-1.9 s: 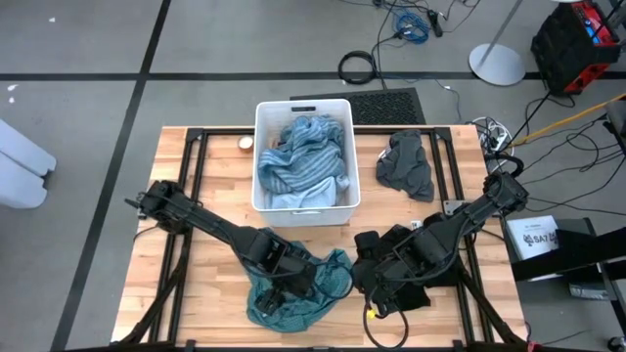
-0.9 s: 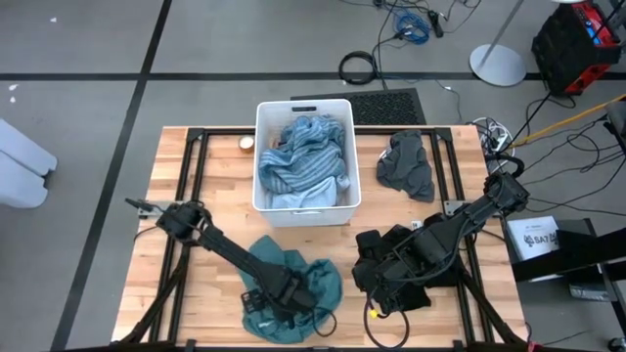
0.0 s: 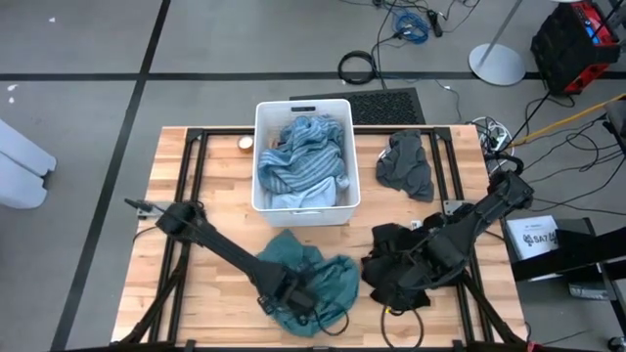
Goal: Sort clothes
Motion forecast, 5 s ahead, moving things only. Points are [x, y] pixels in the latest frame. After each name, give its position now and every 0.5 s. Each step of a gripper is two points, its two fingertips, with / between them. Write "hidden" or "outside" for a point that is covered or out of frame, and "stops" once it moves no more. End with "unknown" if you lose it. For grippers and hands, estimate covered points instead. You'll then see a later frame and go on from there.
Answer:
teal garment: [309, 283] [327, 270] [327, 175] [318, 163] [308, 157] [301, 154] [301, 160] stops
white laundry bin: [305, 162] [305, 162] [305, 162] [306, 162] [306, 162] [309, 162] [317, 166] [322, 168] stops
robot's left gripper: [296, 285]/[294, 287] [310, 261]/[309, 264] [309, 180]/[310, 184] [294, 131]/[296, 134] [283, 155]/[284, 157] [286, 168]/[287, 170] [286, 170]/[287, 179] [281, 141]/[285, 154] [279, 134]/[286, 148] [302, 224]/[299, 245] [312, 256]/[309, 274]
robot's right gripper: [376, 277]/[370, 254] [383, 266]/[382, 242] [384, 260]/[386, 238] [381, 252]/[384, 230] [378, 242]/[381, 221] [375, 243]/[378, 222] stops

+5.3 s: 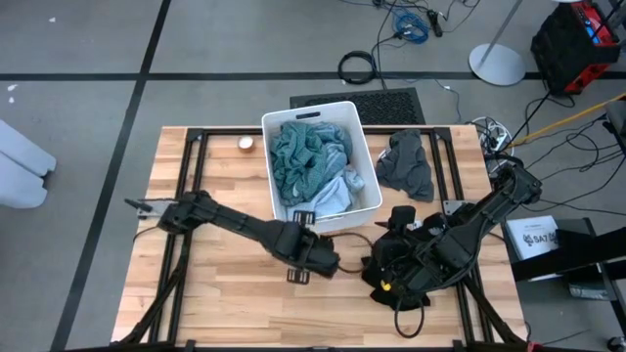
gray boxer briefs: [405, 167] [405, 167] [405, 167] [405, 167] [405, 167] [405, 167] [405, 167] [405, 168] [405, 166] [409, 161] [424, 182]
robot's left gripper: [308, 241]/[307, 246] [302, 222]/[302, 222] [301, 224]/[301, 225] [303, 252]/[303, 255] [294, 299]/[294, 303] [335, 318]/[335, 321] [359, 297]/[358, 301] [345, 290]/[345, 293] [326, 278]/[325, 281] [322, 279]/[321, 283] [328, 276]/[328, 280]
robot's right gripper: [373, 244]/[376, 223] [373, 245]/[376, 223] [377, 249]/[379, 228] [403, 271]/[402, 249] [407, 253]/[411, 234] [409, 196]/[422, 184] [387, 150]/[401, 143] [383, 154]/[397, 147] [390, 147]/[391, 146] [408, 126]/[408, 126] [435, 168]/[435, 168]

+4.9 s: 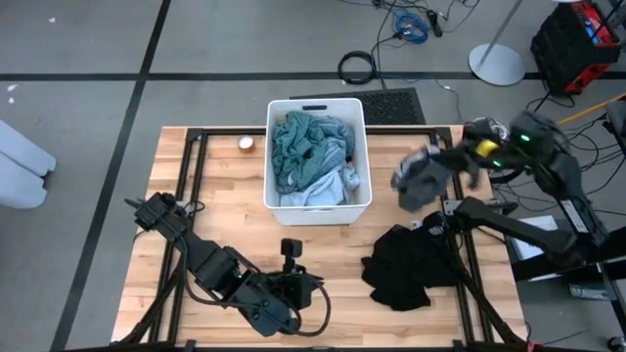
gray boxer briefs: [421, 179] [435, 192] [450, 205] [462, 216] [463, 218] [459, 220] [446, 220] [433, 220] [401, 212] [366, 208] [332, 233]
robot's left gripper: [323, 277]/[323, 281] [348, 269]/[348, 272] [394, 283]/[394, 286] [412, 258]/[413, 269] [410, 223]/[417, 243] [419, 229]/[424, 252] [421, 241]/[421, 242] [381, 235]/[381, 235] [327, 225]/[327, 225] [319, 224]/[319, 224] [298, 224]/[298, 225]
robot's right gripper: [426, 155]/[426, 155] [466, 185]/[466, 185] [481, 181]/[481, 181] [487, 186]/[487, 186] [488, 191]/[488, 191] [485, 190]/[485, 190] [484, 187]/[484, 187] [472, 197]/[472, 197] [434, 181]/[434, 181] [392, 171]/[392, 171] [343, 225]/[343, 225]

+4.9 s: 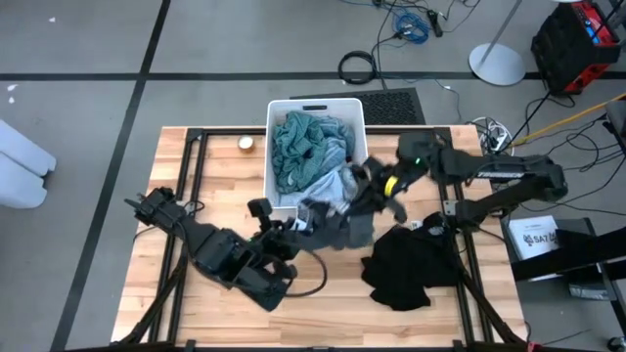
gray boxer briefs: [334, 226] [323, 275] [323, 295] [324, 305] [325, 304] [326, 304] [325, 304] [325, 304] [328, 302] [337, 296] [336, 298]
robot's left gripper: [300, 220]/[300, 221] [288, 261]/[288, 262] [312, 292]/[312, 292] [316, 288]/[316, 289] [320, 287]/[320, 287] [312, 300]/[312, 300] [307, 299]/[307, 300] [310, 303]/[310, 304] [313, 306]/[313, 307] [331, 293]/[330, 297] [345, 277]/[338, 290]
robot's right gripper: [345, 215]/[345, 215] [357, 292]/[357, 292] [344, 333]/[344, 333] [334, 307]/[334, 307] [335, 305]/[335, 305] [335, 305]/[335, 305] [331, 306]/[328, 299] [337, 308]/[330, 293] [355, 296]/[350, 281] [387, 311]/[383, 294] [393, 318]/[390, 301]

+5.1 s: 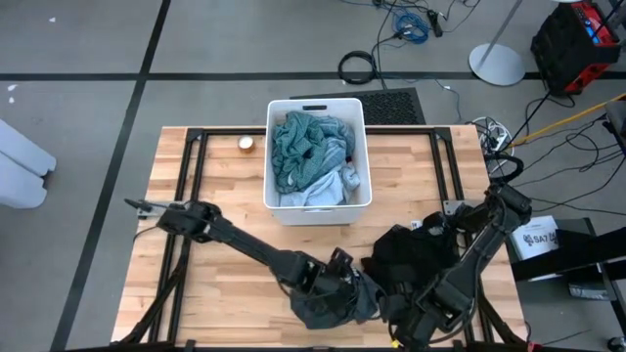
gray boxer briefs: [335, 298] [334, 299] [332, 299] [331, 299] [345, 287] [352, 245] [331, 159] [327, 144] [328, 151] [330, 159] [332, 168]
robot's left gripper: [346, 275]/[338, 288] [353, 267]/[344, 278] [352, 263]/[344, 274] [342, 267]/[342, 268] [348, 258]/[348, 259] [345, 219]/[345, 220] [320, 115]/[321, 115] [318, 99]/[318, 100] [309, 177]/[309, 178] [327, 202]/[327, 203] [331, 200]/[331, 201]

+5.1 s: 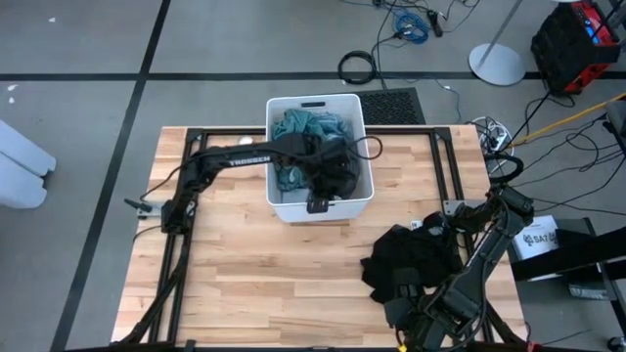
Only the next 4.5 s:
robot's left gripper: [331, 199]/[331, 200] [318, 176]/[318, 177] [312, 166]/[312, 167] [309, 182]/[309, 182] [308, 169]/[309, 177] [292, 165]/[294, 175] [285, 221]/[284, 235] [304, 279]/[301, 294] [323, 275]/[323, 290] [327, 273]/[325, 288]
robot's right gripper: [397, 319]/[394, 302] [397, 318]/[393, 301] [396, 316]/[393, 299] [397, 317]/[394, 300] [393, 319]/[390, 302] [392, 320]/[389, 303] [401, 299]/[402, 283] [417, 252]/[423, 239] [421, 237]/[430, 228] [426, 217]/[435, 213]

